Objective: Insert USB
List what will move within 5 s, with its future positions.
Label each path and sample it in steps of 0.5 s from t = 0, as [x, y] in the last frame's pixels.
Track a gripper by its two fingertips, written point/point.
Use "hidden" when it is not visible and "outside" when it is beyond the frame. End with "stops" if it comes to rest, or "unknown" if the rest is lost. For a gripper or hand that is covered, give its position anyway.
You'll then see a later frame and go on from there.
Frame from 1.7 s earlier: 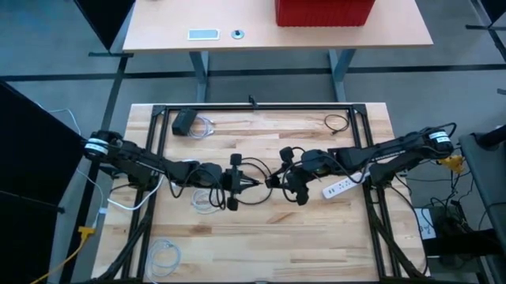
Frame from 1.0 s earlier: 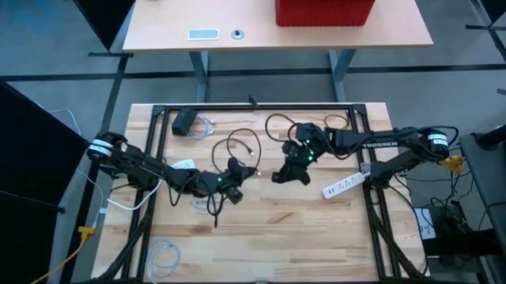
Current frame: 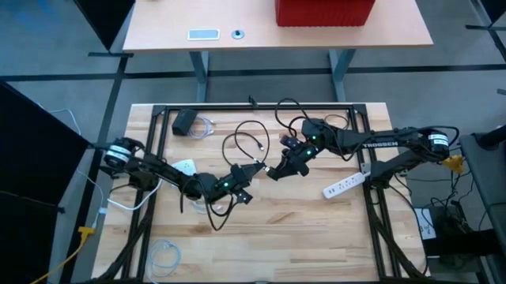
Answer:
black USB cable with white tag: [246, 145] [245, 145] [244, 146] [241, 146] [232, 148] stops
left gripper: [264, 163]/[265, 165] [264, 164]/[265, 166] [264, 164]/[265, 166] [263, 163]/[264, 165] [259, 159]/[263, 163] [256, 155]/[261, 161] [253, 150]/[256, 156] [253, 149]/[255, 154] [258, 152]/[260, 155] [260, 152]/[262, 155] [258, 150]/[260, 160]
right gripper: [266, 171]/[267, 174] [266, 171]/[267, 174] [265, 169]/[266, 173] [263, 166]/[264, 169] [260, 160]/[261, 163] stops

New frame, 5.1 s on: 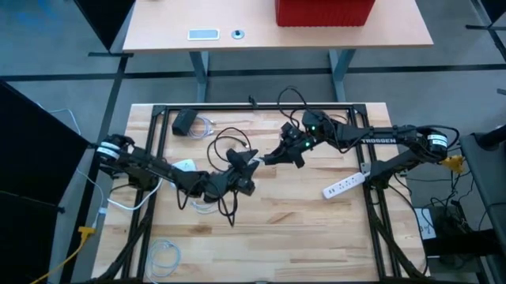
black USB cable with white tag: [231, 150] [232, 136] [229, 130] [227, 134] [227, 135] [228, 135] [228, 134] [228, 134] [228, 134] [229, 136] [231, 138]
left gripper: [257, 150]/[260, 162] [251, 155]/[258, 173] [245, 149]/[254, 164] [255, 146]/[268, 160] [252, 144]/[266, 156] [252, 142]/[265, 153] [252, 141]/[264, 151] [252, 140]/[263, 149] [254, 143]/[264, 152] [256, 148]/[265, 157] [258, 153]/[265, 162]
right gripper: [261, 159]/[262, 162] [266, 134]/[266, 137] [259, 140]/[259, 145] [253, 140]/[254, 145] [253, 141]/[254, 146] [253, 141]/[254, 146] [253, 139]/[253, 144] [253, 138]/[253, 143] [254, 140]/[255, 147] [257, 145]/[259, 155] [259, 150]/[263, 163]

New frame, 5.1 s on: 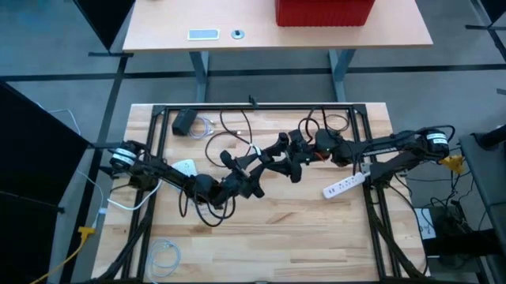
black USB cable with white tag: [231, 138] [233, 140] [237, 142] [238, 141] [239, 140] [247, 139] [250, 139] [251, 141] [252, 143] [253, 146] [254, 149]
left gripper: [259, 154]/[266, 163] [263, 159]/[270, 167] [267, 163]/[273, 173] [267, 162]/[273, 173] [268, 160]/[272, 171] [269, 159]/[273, 170] [270, 161]/[274, 174] [271, 164]/[275, 176] [269, 167]/[272, 178] [264, 170]/[266, 181] [261, 174]/[261, 185]
right gripper: [259, 151]/[263, 165] [266, 158]/[269, 168] [269, 161]/[272, 172] [269, 162]/[273, 173] [270, 161]/[272, 171] [271, 160]/[272, 170] [272, 163]/[274, 173] [272, 166]/[275, 176] [286, 157]/[290, 165] [308, 141]/[314, 148] [328, 126]/[336, 133]

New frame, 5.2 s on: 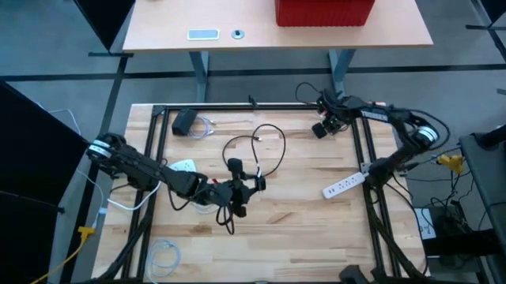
black USB cable with white tag: [255, 151] [255, 152] [255, 152] [255, 152] [255, 152] [256, 152] [256, 153] [257, 153] [257, 154] [266, 165] [275, 177]
thin black coiled cable: [336, 124] [336, 126] [340, 139] [341, 144] [335, 144] [330, 145] [331, 149] [328, 147] [325, 146] [315, 158] [305, 170]
right gripper: [333, 124]/[341, 130] [328, 125]/[332, 128] [330, 130]/[332, 133] [334, 141]/[337, 143] [327, 142]/[329, 145] [319, 142]/[321, 145] [318, 144]/[320, 147] [314, 144]/[317, 147] [311, 144]/[313, 147] [304, 156]/[306, 158] [298, 167]/[300, 170]

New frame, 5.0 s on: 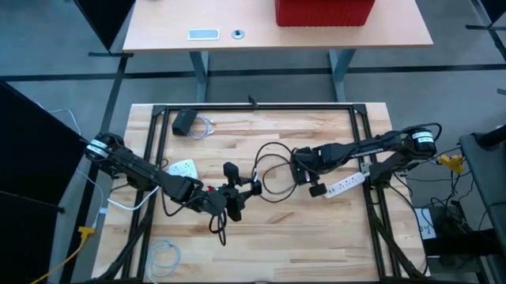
black USB cable with white tag: [275, 177] [269, 162] [271, 165] [276, 175] [279, 181] [279, 180] [277, 180] [277, 180] [277, 182] [279, 191] [285, 202]
thin black coiled cable: [305, 170] [317, 154] [319, 151] [316, 155] [308, 164] [303, 168] [305, 168] [307, 169] [310, 167] [319, 164] [302, 183]
left gripper: [256, 181]/[257, 192] [249, 168]/[252, 177] [250, 169]/[253, 175] [256, 174]/[259, 180] [261, 174]/[264, 182] [259, 178]/[261, 187] [256, 181]/[257, 190] [256, 181]/[257, 190] [255, 183]/[256, 192] [256, 192]/[256, 202] [260, 200]/[259, 209]
right gripper: [298, 167]/[300, 170] [306, 151]/[308, 153] [306, 148]/[309, 150] [303, 152]/[305, 155] [298, 161]/[300, 163] [295, 165]/[297, 167] [297, 165]/[300, 168] [300, 166]/[302, 168] [302, 164]/[305, 166] [312, 159]/[314, 160] [304, 166]/[306, 168]

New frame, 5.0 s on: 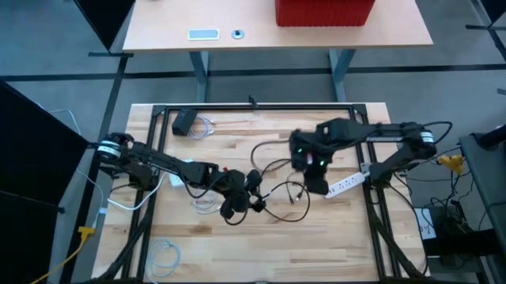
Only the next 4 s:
black USB cable with white tag: [285, 202] [285, 202] [274, 203] stops
thin black coiled cable: [302, 183] [293, 198] [298, 184] [298, 181] [299, 177] [304, 178] stops
left gripper: [260, 200]/[259, 209] [260, 200]/[259, 209] [253, 195]/[249, 207] [253, 193]/[251, 202] [254, 192]/[253, 198] [253, 192]/[254, 196] [253, 192]/[255, 196] [252, 192]/[254, 198] [251, 193]/[251, 203]
right gripper: [304, 166]/[306, 168] [293, 177]/[295, 178] [303, 170]/[305, 171] [303, 169]/[306, 170] [304, 168]/[306, 170] [308, 167]/[311, 169] [310, 170]/[312, 172] stops

